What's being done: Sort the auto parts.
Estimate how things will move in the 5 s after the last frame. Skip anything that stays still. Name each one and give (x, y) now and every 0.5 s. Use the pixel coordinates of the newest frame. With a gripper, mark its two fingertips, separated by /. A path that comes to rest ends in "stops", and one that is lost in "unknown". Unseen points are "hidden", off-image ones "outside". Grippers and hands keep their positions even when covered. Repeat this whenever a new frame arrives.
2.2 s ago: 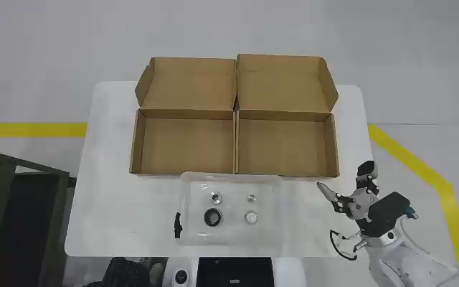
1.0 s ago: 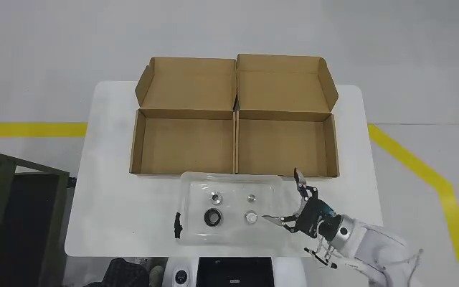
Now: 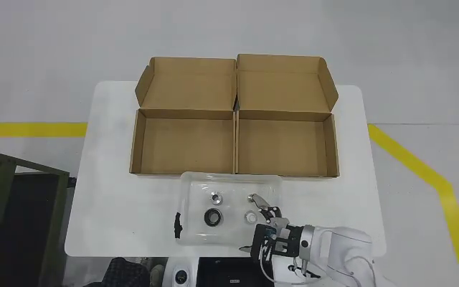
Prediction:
white plastic bottle: (250, 217) (250, 217) (250, 217) (250, 217) (249, 215) (258, 198) (275, 175) (282, 159) (280, 149) (271, 139) (261, 129)
robot's right gripper: (240, 251)/(252, 197) (242, 242)/(254, 195) (245, 235)/(254, 198) (246, 225)/(252, 203) (242, 222)/(245, 208) (246, 205)/(252, 189) (272, 179)/(277, 165) (279, 160)/(284, 149) (274, 151)/(281, 141) (262, 141)/(271, 132) (254, 129)/(263, 121)

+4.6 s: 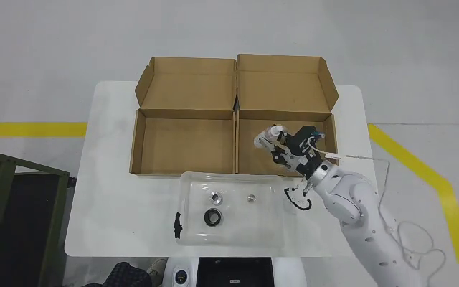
white plastic bottle: (269, 136) (259, 128) (257, 129) stops
robot's right gripper: (260, 138)/(270, 129) (252, 128)/(261, 120) (249, 129)/(257, 121) (241, 139)/(264, 118) (241, 156)/(274, 119) (232, 206)/(255, 156) (236, 234)/(250, 184) (243, 233)/(255, 185) (243, 226)/(255, 181) (243, 215)/(250, 190) (245, 203)/(247, 197)

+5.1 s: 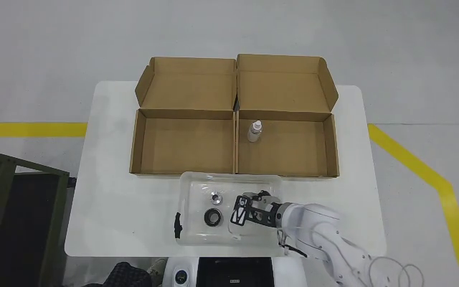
small silver-topped yellowish part: (250, 198) (240, 199) (232, 196) (235, 187) (242, 177) (252, 166) (262, 157) (271, 150) (273, 146) (271, 143) (269, 142)
robot's right gripper: (244, 203)/(246, 197) (234, 204)/(236, 198) (226, 199)/(229, 192) (229, 193)/(231, 184) (242, 179)/(244, 171) (251, 168)/(253, 161) (260, 158)/(263, 152) (268, 149)/(272, 144) (267, 145)/(271, 140) (264, 143)/(268, 139) (260, 145)/(270, 135)

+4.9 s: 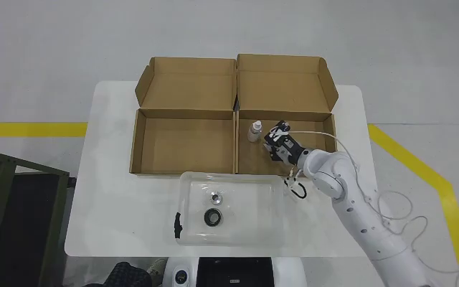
silver metal cylinder: (216, 198) (216, 198) (216, 198) (216, 198) (216, 198) (216, 198) (216, 198) (216, 198) (216, 198) (217, 197) (222, 191)
robot's right gripper: (264, 143)/(268, 139) (258, 148)/(282, 124) (251, 167)/(277, 132) (227, 205)/(245, 162) (218, 210)/(227, 182) (222, 207)/(230, 183) (219, 205)/(226, 183) (211, 208)/(216, 186) (209, 204)/(212, 191) (207, 205)/(210, 191) (216, 196)/(220, 182)

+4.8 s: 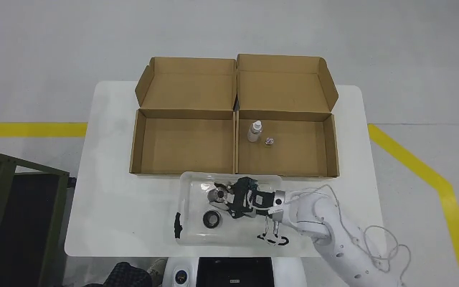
silver metal cylinder: (217, 195) (233, 184) (248, 172) (249, 172) (249, 172) (242, 167) (218, 161) (212, 155) (206, 151) (205, 154) (204, 156)
robot's right gripper: (210, 201)/(214, 187) (229, 185)/(234, 171) (242, 177)/(246, 163) (243, 176)/(248, 162) (243, 176)/(248, 162) (235, 174)/(240, 160) (209, 165)/(215, 154) (200, 154)/(206, 144) (198, 151)/(205, 142) (199, 156)/(205, 147) (196, 162)/(205, 148)

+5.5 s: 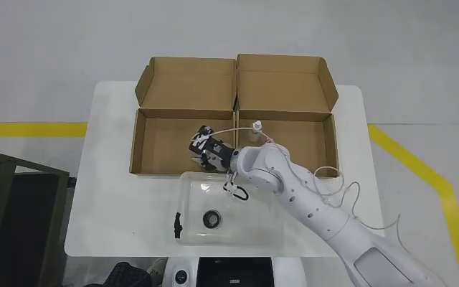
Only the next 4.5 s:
black hollow cylinder: (212, 219) (212, 219) (212, 219) (212, 219) (211, 219) (211, 218) (210, 216) (210, 212) (210, 206) (215, 197)
robot's right gripper: (192, 160)/(202, 143) (187, 181)/(197, 156) (200, 204)/(208, 178) (212, 225)/(218, 196) (220, 231)/(227, 200) (213, 233)/(217, 204) (206, 230)/(210, 203) (203, 224)/(208, 202) (203, 217)/(208, 195) (208, 207)/(212, 185)

